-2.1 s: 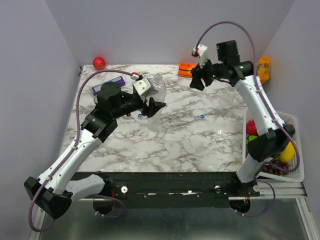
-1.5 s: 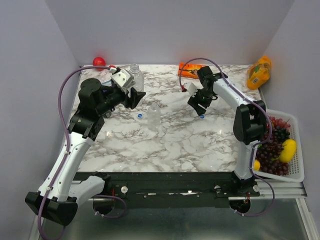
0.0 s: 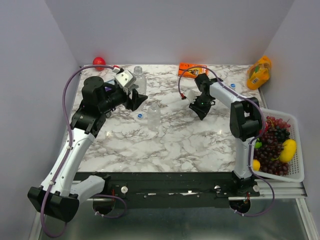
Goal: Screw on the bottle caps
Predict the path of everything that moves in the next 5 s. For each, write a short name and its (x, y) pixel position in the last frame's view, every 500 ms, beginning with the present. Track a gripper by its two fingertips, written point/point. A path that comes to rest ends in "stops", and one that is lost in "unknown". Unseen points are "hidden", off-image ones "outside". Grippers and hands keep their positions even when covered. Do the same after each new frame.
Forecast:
clear plastic bottle: (139, 83) (165, 114) (178, 128) (180, 128) (180, 128) (179, 129) (178, 129) (177, 129) (175, 128) (174, 126) (173, 124)
blue bottle cap: hidden (208, 128) (203, 129) (197, 127) hidden hidden hidden hidden hidden (182, 116) (180, 115)
robot's left gripper: (140, 86)/(148, 96) (177, 123)/(177, 136) (181, 128)/(182, 141) (182, 127)/(182, 140) (180, 128)/(181, 141) (179, 129)/(179, 142) (180, 128)/(180, 141) (177, 129)/(179, 141) (178, 129)/(181, 141) (175, 129)/(179, 140) (175, 131)/(179, 142)
robot's right gripper: (201, 119)/(203, 115) (210, 114)/(211, 108) (201, 135)/(199, 129) (198, 128)/(197, 122) (195, 129)/(194, 123) (197, 132)/(195, 125) (195, 130)/(193, 124) (191, 129)/(191, 123) (185, 127)/(186, 117) (189, 131)/(191, 111) (183, 130)/(183, 109)

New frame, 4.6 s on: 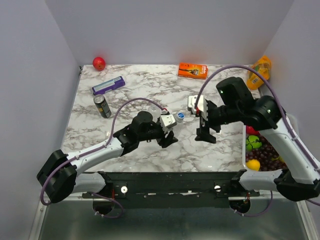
blue bottle cap: (181, 116) (180, 114) (180, 113) (178, 109) (178, 108) (180, 109) hidden (187, 114) (187, 115) hidden hidden
robot's left gripper: (174, 130)/(179, 140) (176, 131)/(179, 142) (176, 129)/(180, 139) (173, 121)/(178, 130) (173, 124)/(176, 135) (173, 125)/(177, 135) (171, 125)/(175, 135) (171, 124)/(174, 135) stops
robot's right gripper: (195, 138)/(196, 116) (181, 130)/(181, 110) (181, 134)/(179, 114) (194, 142)/(194, 123) (179, 124)/(179, 104) (177, 127)/(175, 108) (182, 128)/(183, 109) (187, 124)/(187, 105) (190, 123)/(186, 104) (188, 121)/(183, 108) (187, 120)/(184, 114)

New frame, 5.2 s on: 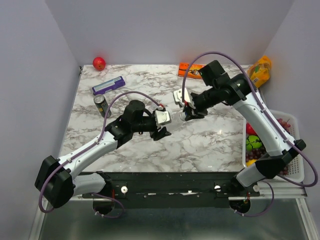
clear plastic bottle: (173, 121) (175, 122) (177, 123) (179, 124) (179, 124) (173, 120) (173, 121) (175, 118) (176, 112) (178, 111) (179, 108)
blue bottle cap: hidden hidden (191, 116) (194, 118) (194, 118) hidden hidden hidden (188, 101) (189, 101) (189, 95)
robot's left gripper: (169, 122)/(172, 134) (166, 127)/(170, 137) (172, 125)/(175, 136) (174, 124)/(176, 135) (175, 123)/(176, 135) (170, 119)/(173, 130) (163, 121)/(168, 131) (165, 117)/(170, 127) (169, 114)/(175, 124) (176, 117)/(181, 126) (177, 114)/(182, 123)
robot's right gripper: (185, 119)/(183, 113) (181, 117)/(183, 116) (195, 109)/(194, 95) (197, 128)/(194, 113) (193, 123)/(190, 115) (186, 115)/(185, 109) (182, 115)/(184, 116) (185, 112)/(187, 113) (190, 92)/(192, 90) (189, 100)/(192, 93) (185, 98)/(187, 92)

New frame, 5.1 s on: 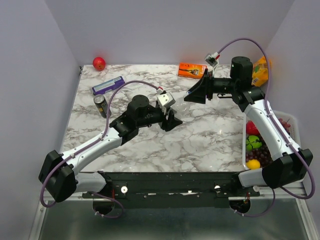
clear plastic bottle: (179, 107) (178, 104) (194, 101) (208, 113) stops
clear plastic bottle: (154, 118) (154, 118) (154, 118) (154, 118) (154, 118) (154, 118) (154, 118) (154, 118) (154, 118) (153, 116) (150, 111)
blue bottle cap: (189, 92) (188, 89) (205, 83) (214, 98) (213, 101) (213, 100) (214, 99) (214, 99) hidden hidden hidden
robot's left gripper: (177, 112)/(183, 121) (177, 110)/(183, 119) (169, 111)/(179, 124) (169, 113)/(179, 127) (171, 110)/(180, 125) (171, 111)/(180, 125) (171, 111)/(180, 125) (164, 86)/(175, 102) (105, 76)/(124, 83) (107, 87)/(125, 93) (128, 107)/(141, 117)
robot's right gripper: (185, 98)/(187, 93) (184, 94)/(185, 91) (202, 88)/(205, 84) (211, 103)/(214, 100) (211, 105)/(214, 102) (211, 103)/(214, 101) (209, 105)/(216, 99) (206, 82)/(218, 72) (159, 109)/(165, 97) (151, 109)/(156, 99) (150, 101)/(152, 97)

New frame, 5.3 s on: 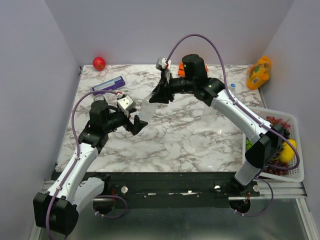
clear plastic bottle: (148, 108) (147, 110) (126, 100) (96, 86) (88, 87) (89, 91) (92, 93) (99, 93) (115, 95) (124, 97) (125, 98)
robot's left gripper: (138, 110)/(148, 122) (146, 115)/(153, 126) (131, 109)/(138, 115) (96, 91)/(107, 92) (94, 97)/(105, 97) (95, 100)/(106, 99) (97, 103)/(108, 102) (103, 102)/(113, 103) (121, 103)/(129, 107) (130, 105)/(137, 110) (130, 106)/(137, 111)
robot's right gripper: (149, 100)/(150, 96) (149, 104)/(149, 100) (150, 91)/(153, 80) (139, 110)/(145, 103) (138, 113)/(142, 106) (138, 119)/(142, 112) (138, 119)/(140, 116) (151, 126)/(153, 122) (175, 147)/(177, 140) (178, 148)/(175, 137) (175, 146)/(171, 138)

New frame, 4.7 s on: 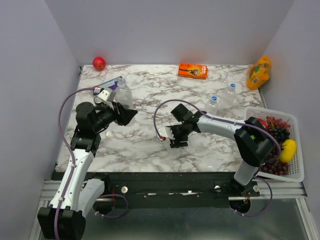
clear plastic bottle: (125, 97) (125, 98) (125, 98) (150, 121) (160, 137) (161, 137) (160, 137) (156, 136) (154, 129) stops
blue bottle cap: hidden hidden hidden (178, 121) (180, 127) (174, 133) (172, 133) hidden hidden hidden (163, 118)
robot's left gripper: (130, 106)/(137, 110) (130, 107)/(138, 111) (130, 107)/(138, 111) (151, 123)/(155, 132) (164, 137)/(165, 148) (164, 137)/(165, 148) (164, 137)/(165, 148) (160, 134)/(163, 145) (154, 129)/(160, 137) (154, 126)/(160, 135) (156, 129)/(161, 138)
robot's right gripper: (176, 147)/(172, 137) (177, 147)/(172, 139) (177, 146)/(174, 142) (177, 125)/(176, 118) (179, 131)/(177, 124) (175, 135)/(172, 128) (172, 135)/(169, 128) (167, 131)/(165, 125) (160, 121)/(161, 114) (157, 123)/(161, 109) (173, 129)/(174, 107)

